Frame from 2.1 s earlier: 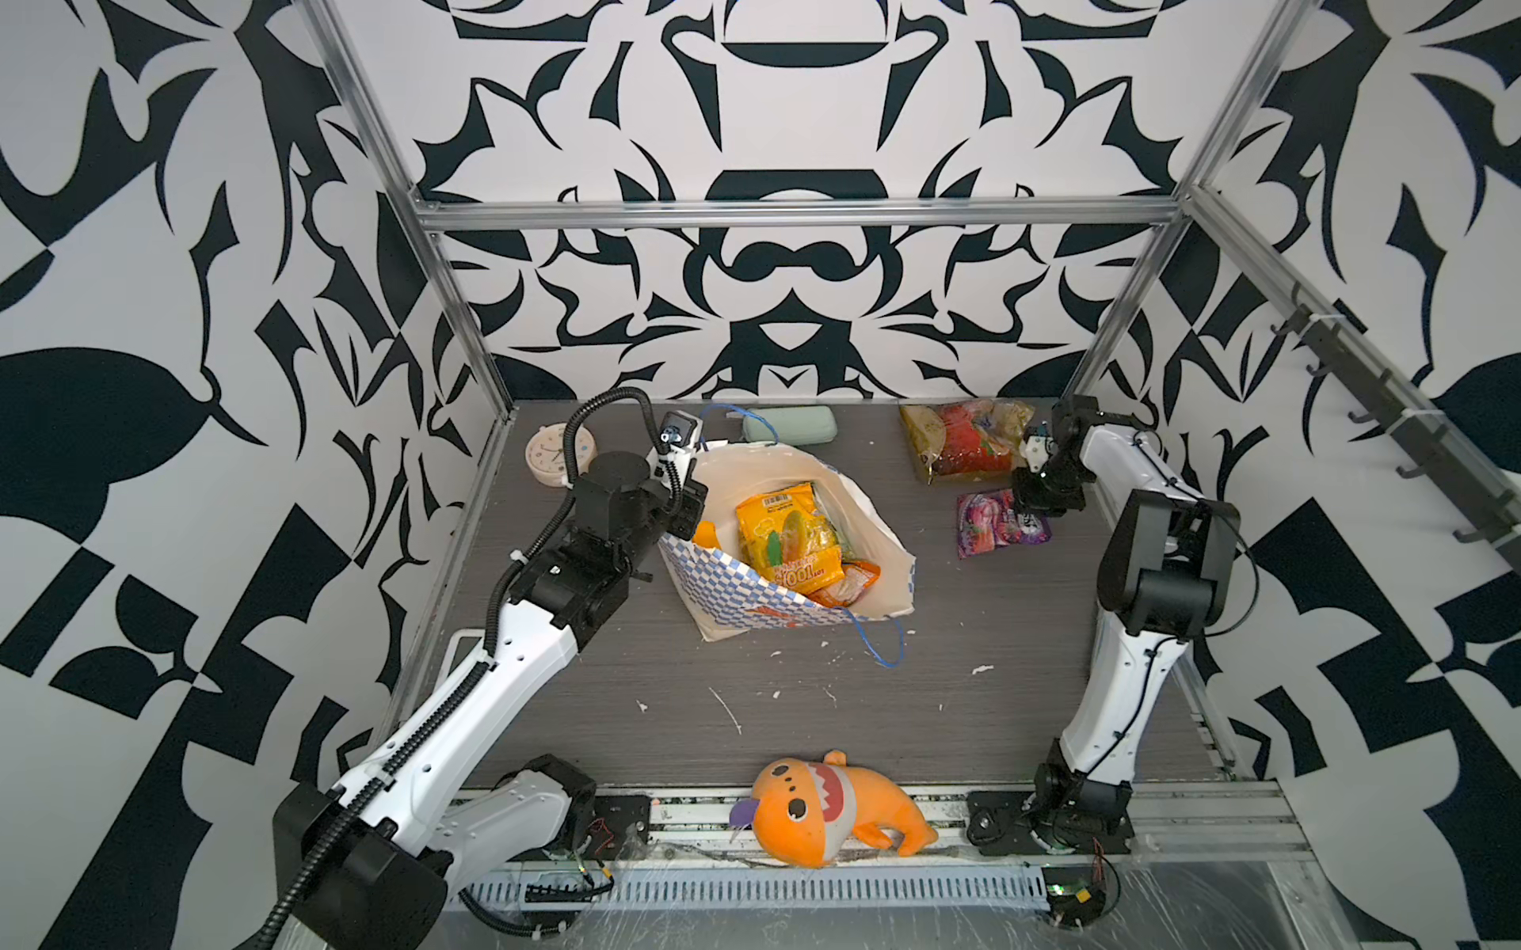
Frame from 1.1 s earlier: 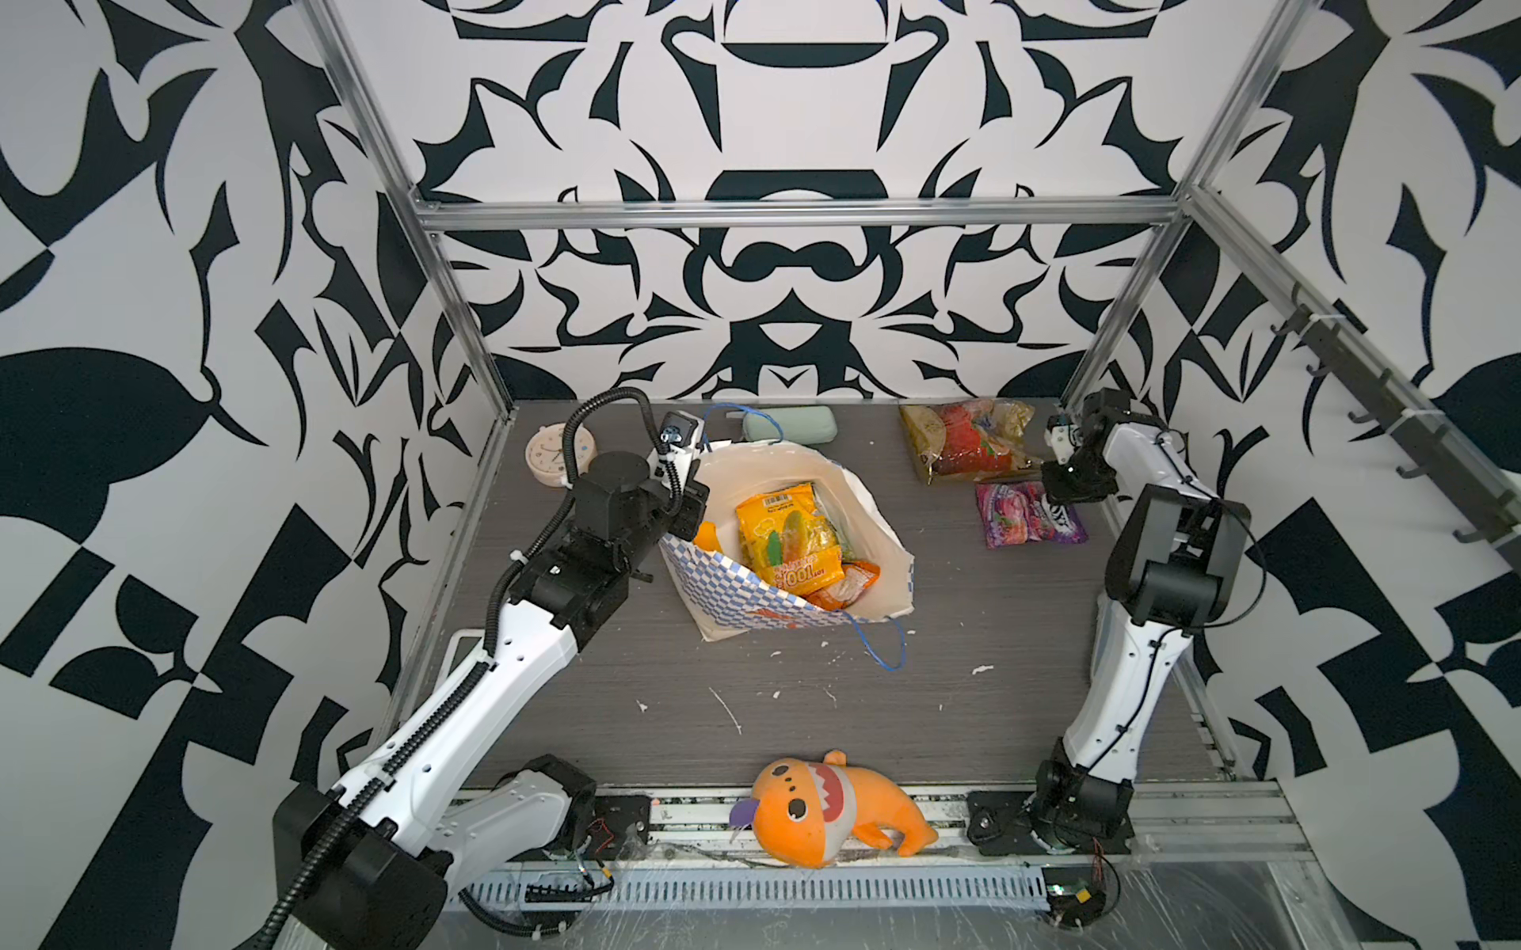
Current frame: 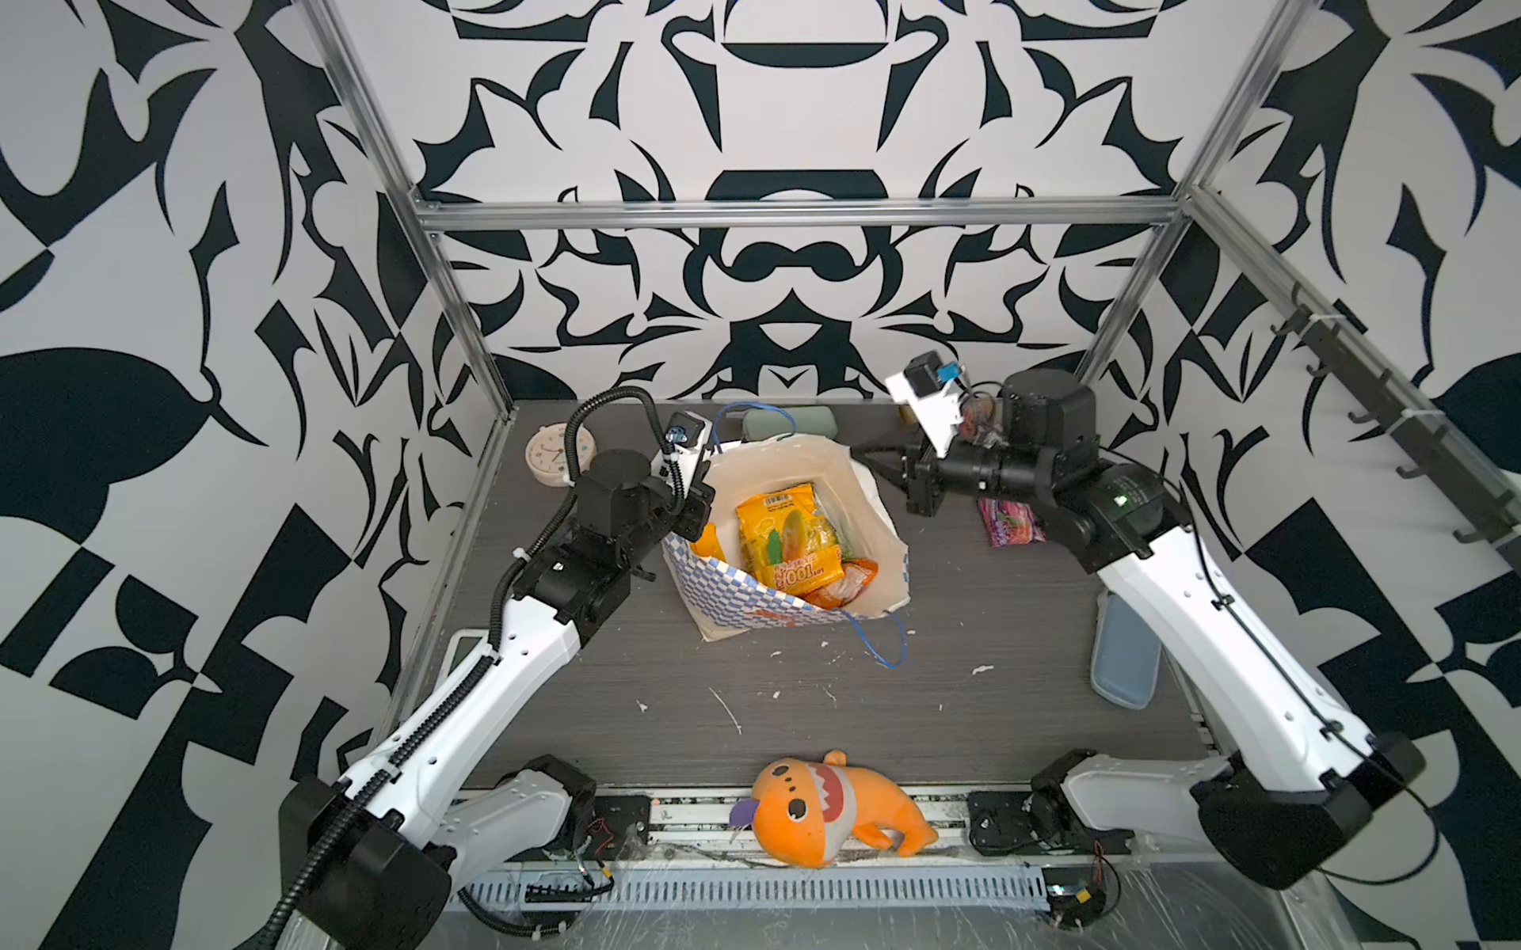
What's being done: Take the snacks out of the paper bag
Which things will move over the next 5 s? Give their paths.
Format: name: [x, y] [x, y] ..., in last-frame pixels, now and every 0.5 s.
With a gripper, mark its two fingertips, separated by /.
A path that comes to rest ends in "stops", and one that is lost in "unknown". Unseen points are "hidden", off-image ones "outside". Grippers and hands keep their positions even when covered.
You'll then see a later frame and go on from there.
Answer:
paper bag with blue handles: [787, 539] [794, 556] [799, 575] [803, 594] [796, 570] stops
yellow snack pouch: [720, 551] [727, 560] [728, 572] [730, 584] [730, 577] [732, 572] [732, 574] [734, 575] [740, 575] [748, 569] [754, 564]
yellow snack pouch: [789, 537] [799, 560] stops
orange snack packet: [837, 582] [841, 610] [838, 621] [834, 632] [834, 617] stops
robot's left gripper: [708, 463]/[709, 463] [729, 466]/[729, 466] [729, 480]/[729, 481] [740, 510]/[741, 511] [740, 504]/[741, 504] [737, 500]/[738, 501] [735, 498]/[736, 499] [734, 498]/[734, 499] [733, 499]/[733, 499] [727, 493]/[728, 493] [721, 485]/[722, 486]
robot's right gripper: [852, 453]/[853, 453] [773, 579]/[773, 578] [757, 634]/[757, 633] [812, 558]/[813, 558] [782, 552]/[798, 546] [733, 546]/[763, 542] [696, 583]/[731, 576] [710, 575]/[729, 570] [743, 571]/[747, 570] [750, 564]/[754, 562] [751, 555]/[754, 553]

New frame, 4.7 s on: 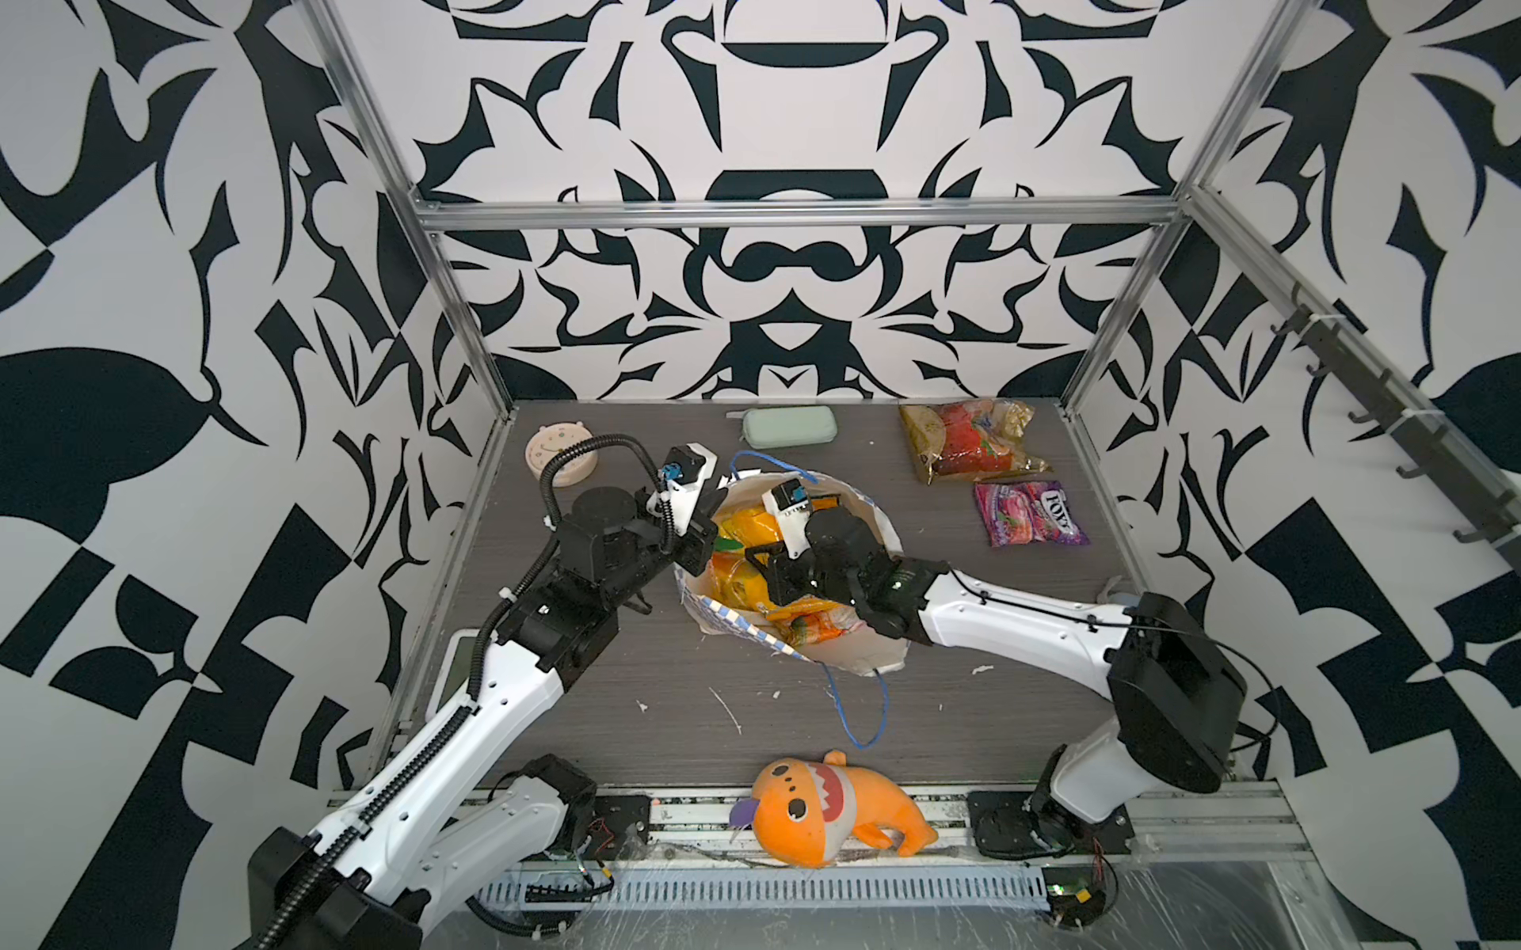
yellow snack pouch: [751, 565] [756, 563] [763, 551] [787, 511] [862, 480] [938, 450] [951, 480] [937, 504] stops
robot's left gripper: [725, 490]/[726, 491] [717, 482]/[718, 483] [710, 478]/[711, 478] [699, 473]/[700, 473] stops
robot's right gripper: [751, 557]/[754, 556] [757, 556]/[760, 554] [767, 545]/[769, 543] [798, 510]/[800, 508] [850, 466]/[851, 465] [947, 441]/[949, 440] [964, 487]/[966, 488] [938, 504]/[940, 505] [929, 496]/[931, 497] [928, 487]/[942, 492] [946, 489]/[962, 494]

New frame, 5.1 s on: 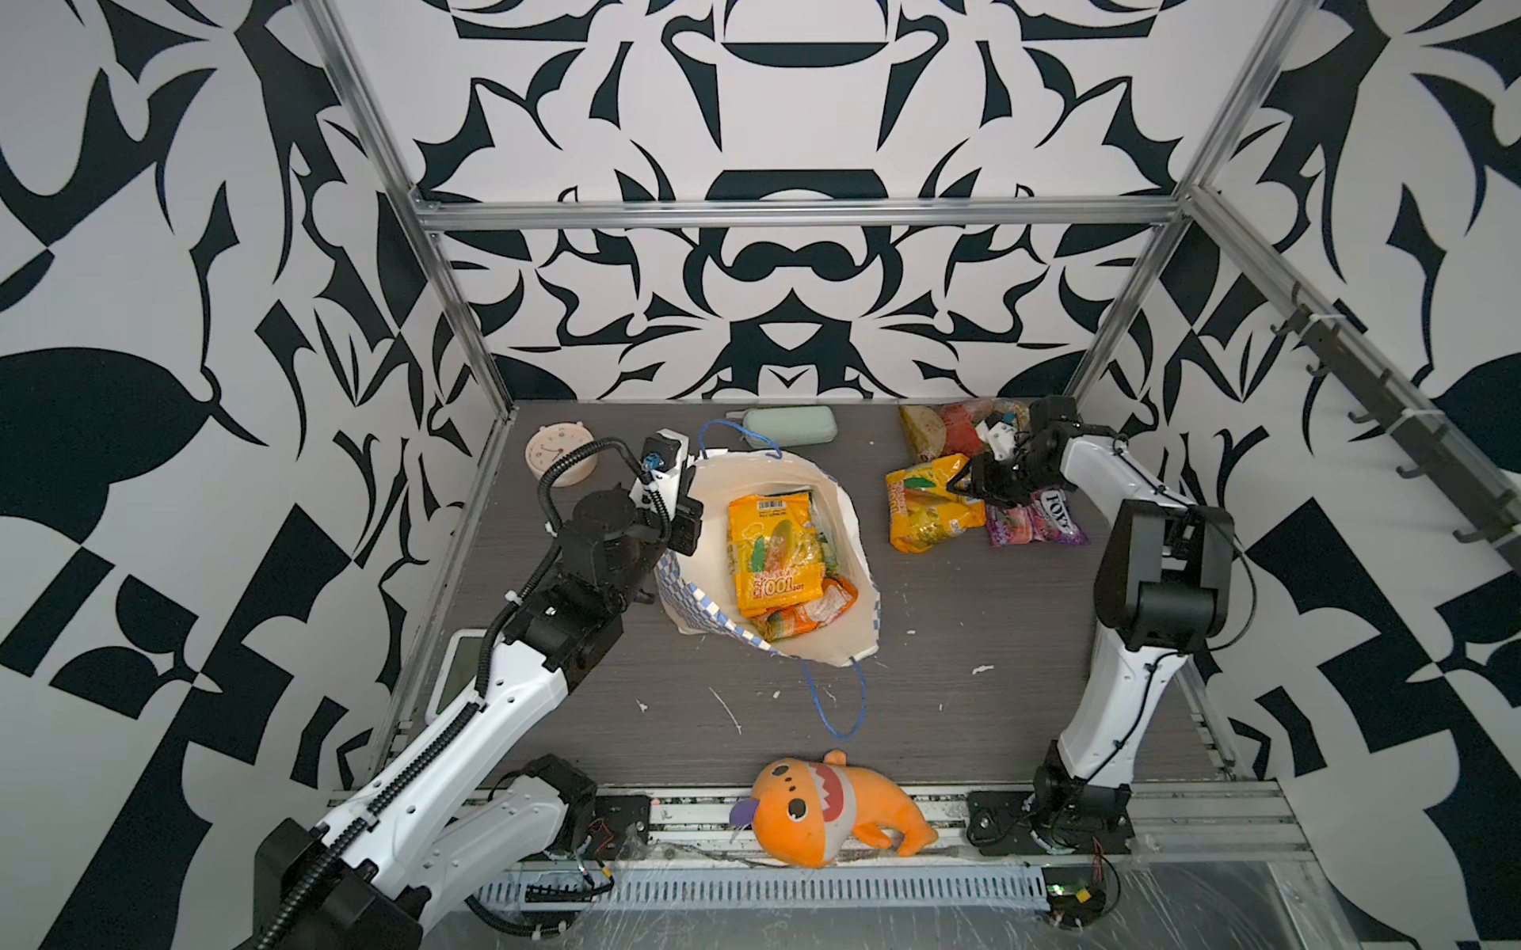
paper bag with blue handles: [768, 556] [768, 556] [768, 556] [768, 554] [768, 551] [772, 573] [779, 581] [777, 573] [774, 566] [761, 546] [746, 512]
yellow snack pouch: [775, 551] [775, 551] [775, 551] [775, 551] [775, 551] [782, 553] [784, 553] [784, 553] [758, 555] [728, 544] [709, 523]
orange snack packet: [808, 608] [808, 608] [808, 608] [808, 608] [806, 606] [808, 612] [810, 613] [810, 611] [805, 604] [783, 587] [750, 560]
robot's left gripper: [692, 468]/[693, 469] [693, 469]/[694, 469] [693, 469]/[694, 469] [694, 469]/[694, 469] [704, 475]/[705, 475] [718, 483]/[718, 483] [726, 500]/[727, 500] [727, 503]/[727, 504] [725, 502]/[726, 502] [703, 495]/[704, 495] [685, 478]/[686, 478]
robot's right gripper: [949, 491]/[966, 496] [958, 500]/[981, 507] [960, 494]/[985, 502] [910, 469]/[917, 468] [850, 481]/[852, 476] [775, 574]/[775, 573] [807, 558]/[818, 554] [797, 564]/[838, 564] [784, 564]/[798, 566] [763, 555]/[768, 555] [724, 509]/[736, 507]

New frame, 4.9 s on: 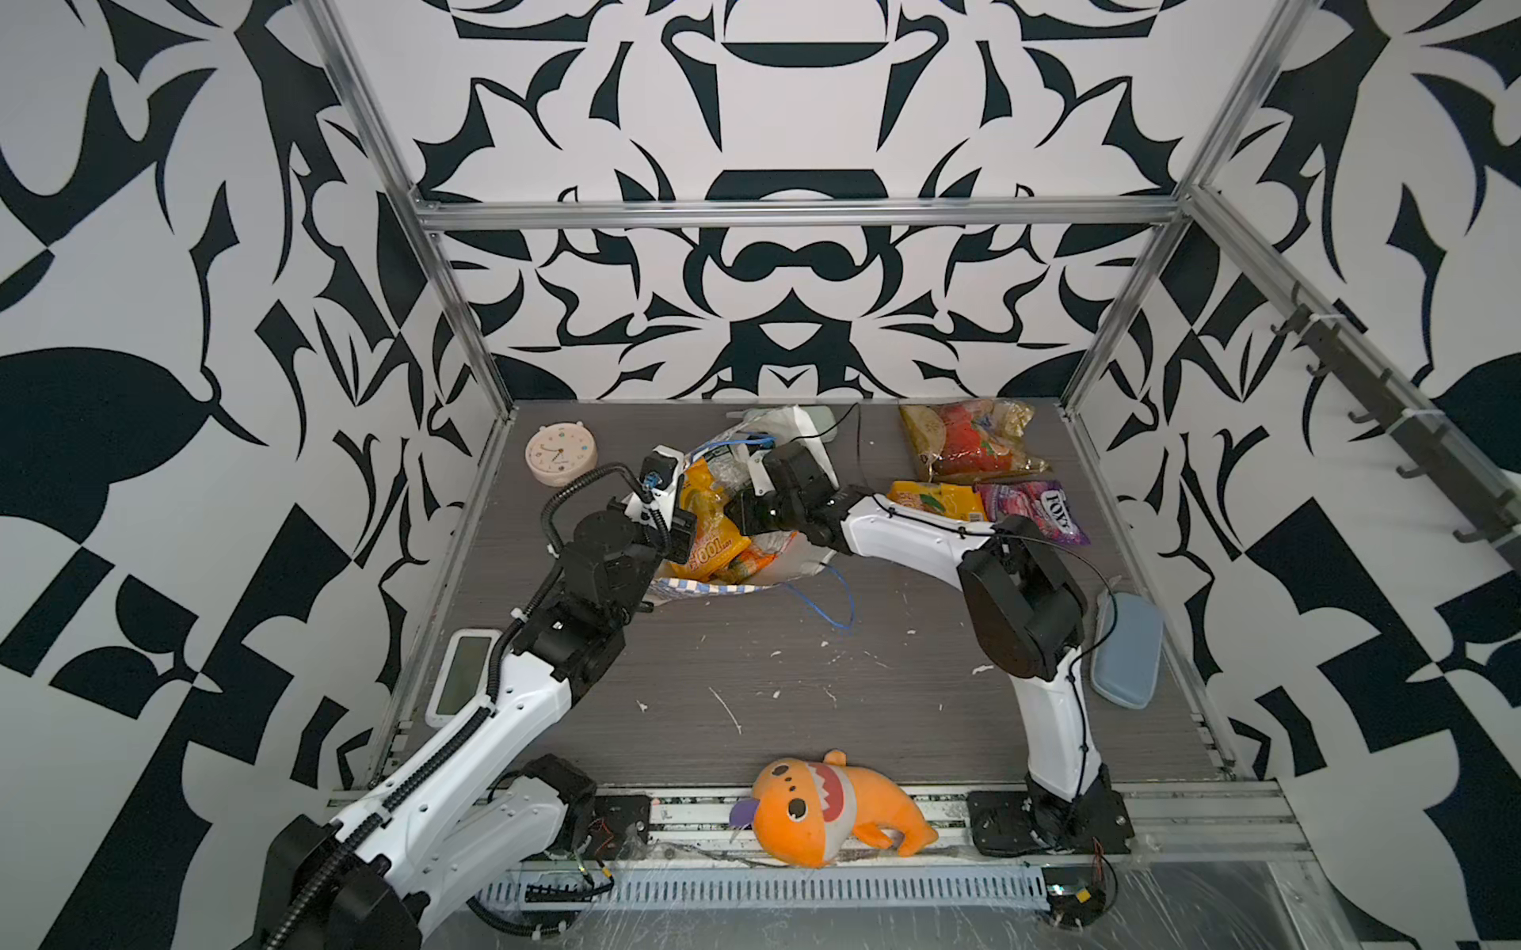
paper bag with blue handles: [744, 508] [761, 535] [763, 541] [763, 541] [763, 541] [760, 537] [751, 536] stops
yellow snack pouch: [706, 522] [727, 529] [732, 534] [732, 534] [732, 534] [729, 534] [727, 532] [731, 537] [742, 538] stops
orange snack packet: [746, 558] [773, 573] [773, 577] [770, 579] [770, 579] [765, 577] [756, 572] [761, 567] [764, 564] [760, 561] hidden
robot's left gripper: [683, 478]/[683, 478] [707, 487]/[708, 487] stops
robot's right gripper: [725, 511]/[734, 509] [748, 520]/[767, 513] [757, 537]/[785, 532] [740, 551]/[769, 549] [738, 551]/[763, 550] [724, 542]/[754, 541] [732, 537]/[733, 536] [729, 521]/[729, 521] [747, 509]/[748, 509] [770, 524]/[798, 526] [756, 556]/[799, 570]

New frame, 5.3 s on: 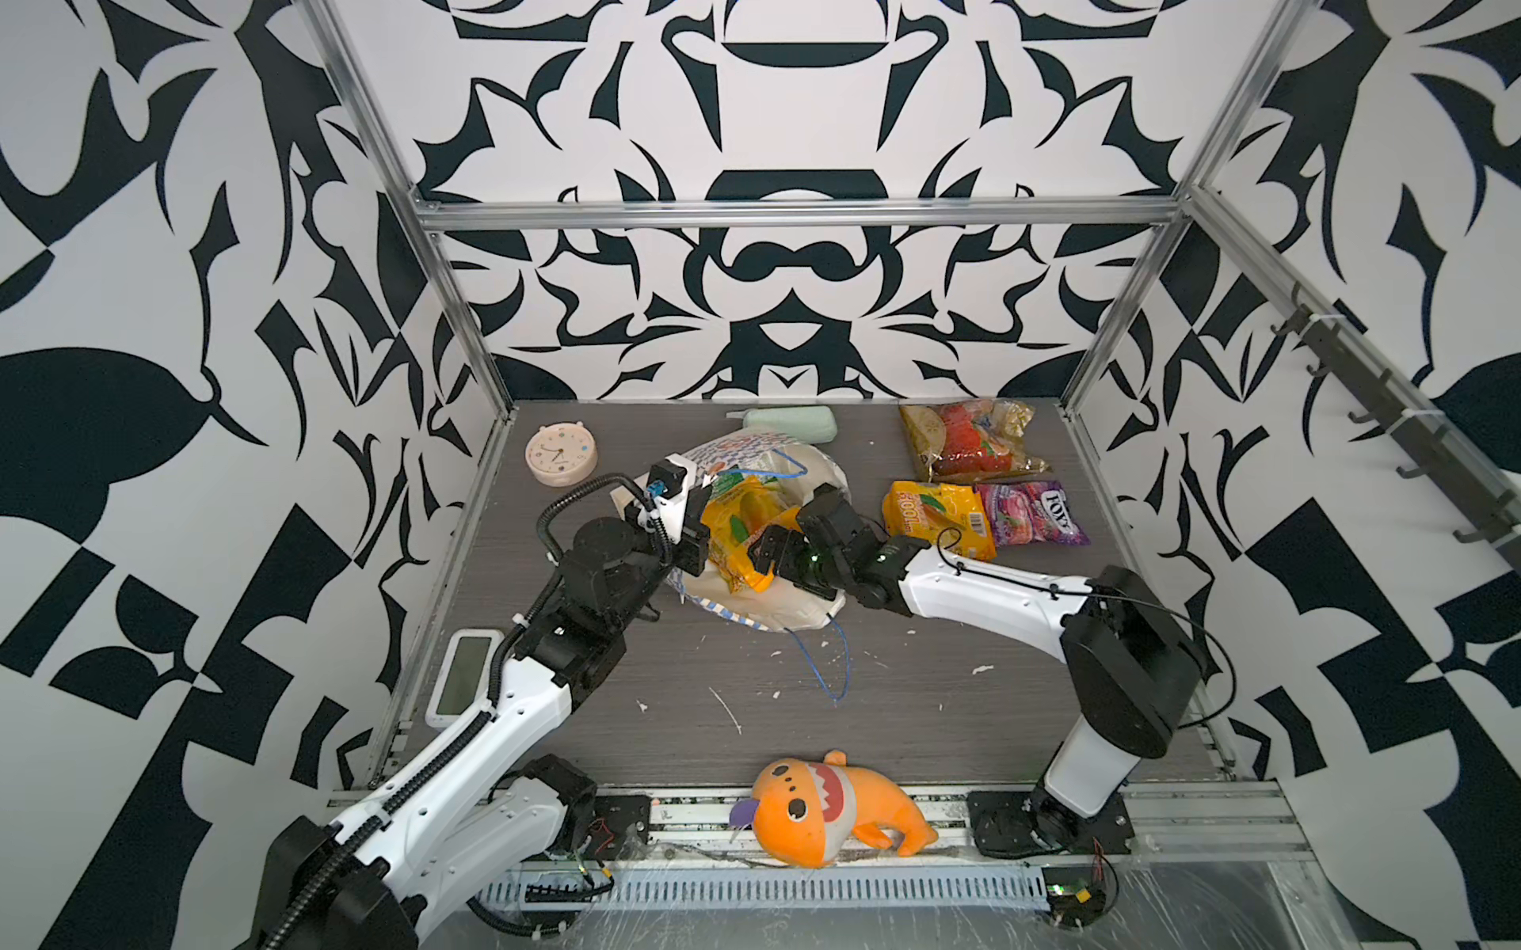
yellow snack pouch: [749, 532] [751, 529] [748, 525] [743, 521] [742, 517] [752, 515] [802, 499] [887, 477] [960, 483] [946, 547] [930, 595]
green snack packet: [732, 499] [732, 496] hidden hidden hidden hidden [721, 479] stops
robot's left gripper: [707, 487]/[708, 487] [709, 487]/[710, 487] [708, 488]/[709, 488] [707, 488]/[708, 489] [703, 485]/[704, 486] [694, 473]/[695, 473] [683, 459]/[684, 459] [671, 456]/[672, 456] stops
robot's right gripper: [752, 550]/[796, 569] [746, 535]/[781, 557] [745, 522]/[762, 533] [744, 520]/[745, 521] [738, 507]/[739, 508] [755, 520]/[756, 520] [807, 504]/[808, 504] [901, 477]/[902, 477] [975, 476]/[976, 477] [945, 553]/[946, 554] [942, 598]/[943, 598]

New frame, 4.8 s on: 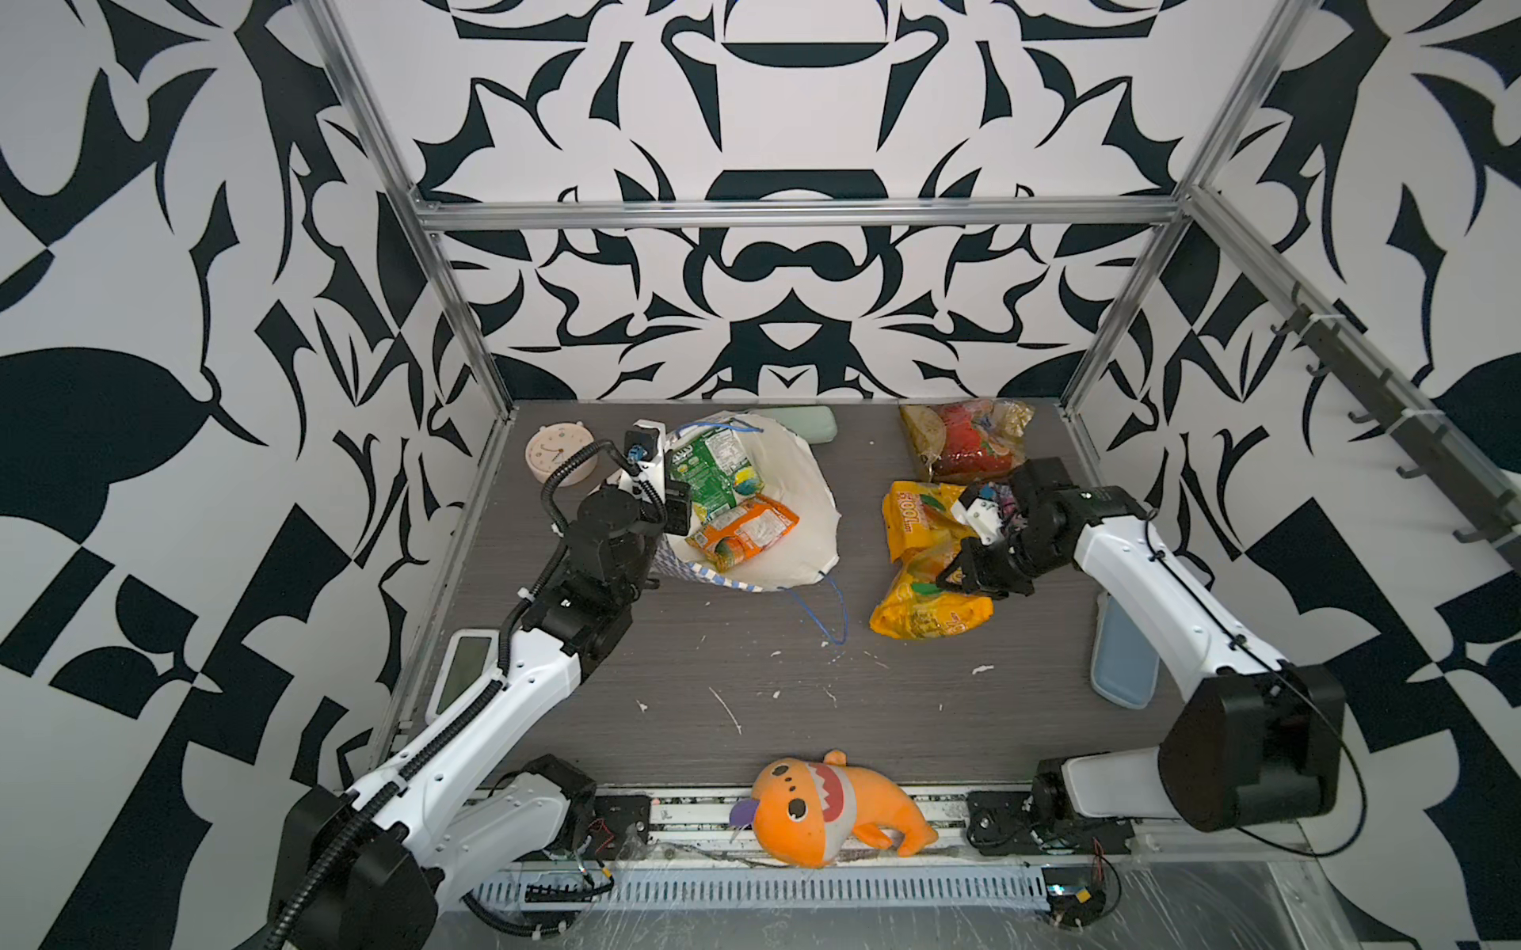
green snack packet: [715, 473] [715, 473] [715, 473] [715, 473] [715, 473] [713, 475] [713, 475] [717, 477] [726, 482] [737, 489] [741, 492]
robot's left gripper: [668, 452]/[668, 452] [668, 452]/[669, 452] [668, 452]/[669, 452] [668, 451]/[668, 452] [667, 453]/[668, 453] [664, 455]/[665, 455] [668, 456]/[668, 457] [675, 458]/[675, 458] [694, 468]/[694, 468] [704, 477]/[704, 477] [709, 483]/[710, 483]
robot's right gripper: [943, 590]/[944, 591] [935, 591]/[939, 591] [932, 567]/[948, 567] [950, 568]/[968, 567] [965, 569]/[983, 568] [984, 553]/[1008, 552] [955, 568]/[958, 568] [949, 603]/[953, 603] [850, 497]/[856, 496] [790, 559]/[802, 559] [781, 558]/[804, 565]

